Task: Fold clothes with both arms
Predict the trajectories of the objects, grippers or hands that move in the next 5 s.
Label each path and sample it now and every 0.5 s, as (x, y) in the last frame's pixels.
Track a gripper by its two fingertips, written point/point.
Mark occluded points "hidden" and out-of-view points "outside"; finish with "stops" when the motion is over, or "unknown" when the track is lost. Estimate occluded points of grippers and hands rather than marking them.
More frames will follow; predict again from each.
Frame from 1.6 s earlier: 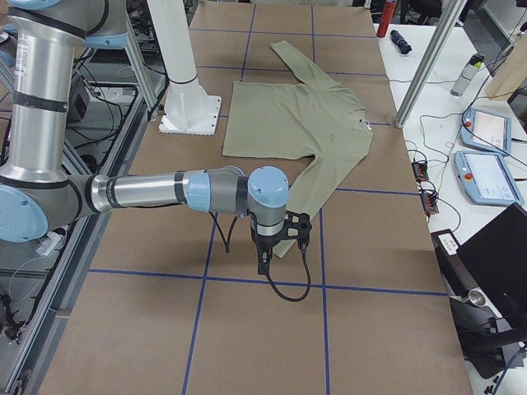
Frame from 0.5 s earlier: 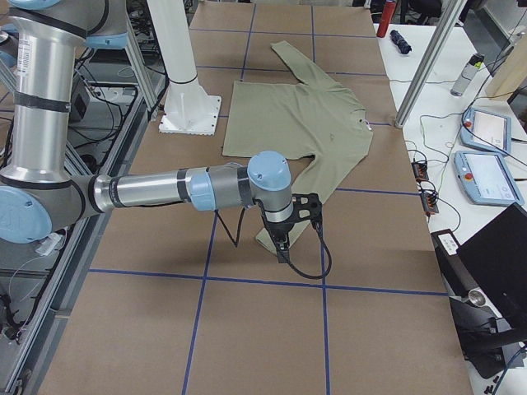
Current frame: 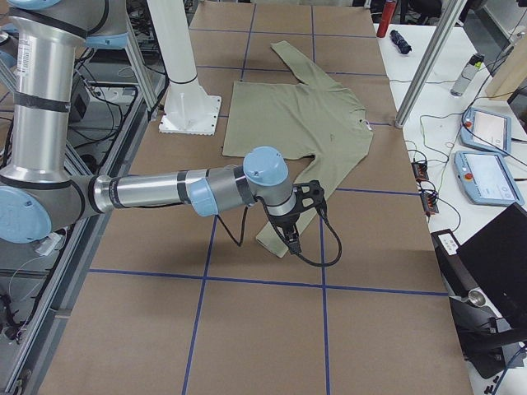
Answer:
robot's right gripper: (290, 221)/(297, 249) (292, 215)/(296, 243) (293, 205)/(290, 231) (291, 221)/(287, 238) (293, 229)/(291, 246) (288, 237)/(286, 254) (285, 241)/(283, 258) (283, 243)/(282, 260) (284, 246)/(283, 258) (285, 247)/(285, 248) (291, 216)/(291, 217)

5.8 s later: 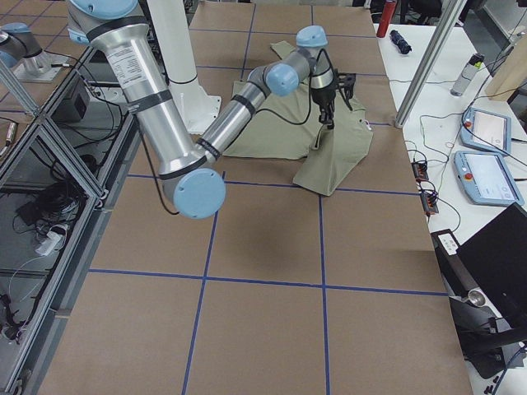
robot's left gripper: outside outside outside outside outside outside outside outside (292, 7)/(285, 14) (282, 31)/(275, 39) (278, 38)/(271, 46)
robot's right gripper: (331, 129)/(331, 129) (356, 83)/(355, 83) (343, 75)/(343, 76) (332, 59)/(332, 59) (327, 55)/(325, 59) (334, 52)/(329, 61) (352, 55)/(348, 67) (352, 97)/(356, 113) (337, 140)/(345, 160) (323, 151)/(331, 172) (321, 154)/(328, 175)

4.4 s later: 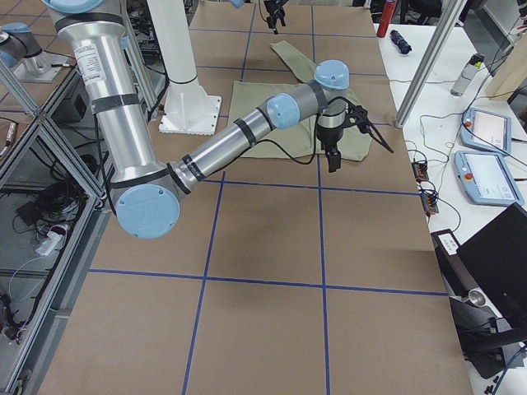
robot's left gripper: (284, 28)/(277, 35) (279, 37)/(271, 45) (278, 39)/(270, 47) (277, 42)/(270, 49) (275, 44)/(271, 48) (274, 46)/(273, 47) (275, 48)/(275, 48) (293, 47)/(293, 47) (322, 49)/(322, 49) (347, 57)/(347, 57) (347, 85)/(347, 85)

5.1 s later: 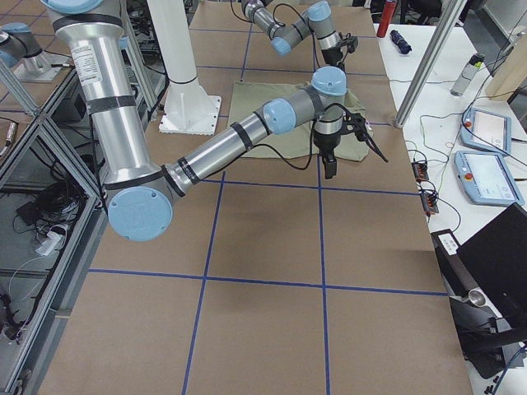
robot's left gripper: (344, 89)/(344, 89) (329, 113)/(329, 113) (328, 116)/(324, 121) (335, 81)/(326, 90) (340, 40)/(330, 49) (337, 27)/(326, 35) stops
robot's right gripper: (322, 156)/(328, 177) (323, 157)/(328, 178) (324, 155)/(330, 176) (332, 137)/(338, 156) (336, 119)/(337, 133) (331, 112)/(331, 121) (326, 118)/(326, 124) (323, 123)/(325, 128) (323, 127)/(324, 131) stops

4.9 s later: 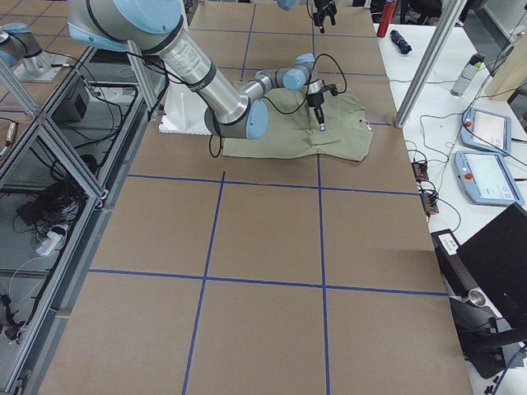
robot's left gripper: (333, 27)/(323, 34) (333, 27)/(323, 34) (333, 27)/(323, 34) (332, 26)/(323, 34) (332, 26)/(322, 34) (329, 26)/(321, 33) (305, 38)/(302, 42) (275, 56)/(275, 57) (248, 70)/(250, 72) (241, 78)/(245, 80) (239, 79)/(242, 81)
robot's right gripper: (323, 130)/(323, 130) (324, 127)/(324, 127) (328, 133)/(329, 133) (336, 145)/(336, 145) (339, 146)/(340, 148) (331, 126)/(334, 138) (303, 116)/(299, 133) (270, 127)/(261, 145) (248, 128)/(238, 146) stops

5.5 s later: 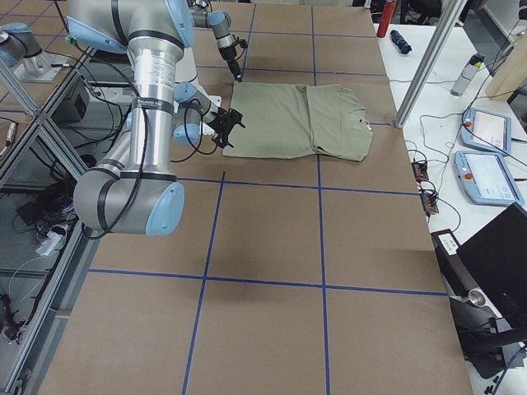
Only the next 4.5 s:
robot's right gripper: (244, 129)/(233, 146) (244, 129)/(233, 147) (244, 129)/(233, 147) (244, 129)/(233, 147) (243, 132)/(233, 149) (241, 138)/(232, 152) (238, 138)/(229, 150) (235, 140)/(226, 152) (233, 144)/(225, 155) (232, 147)/(225, 157)

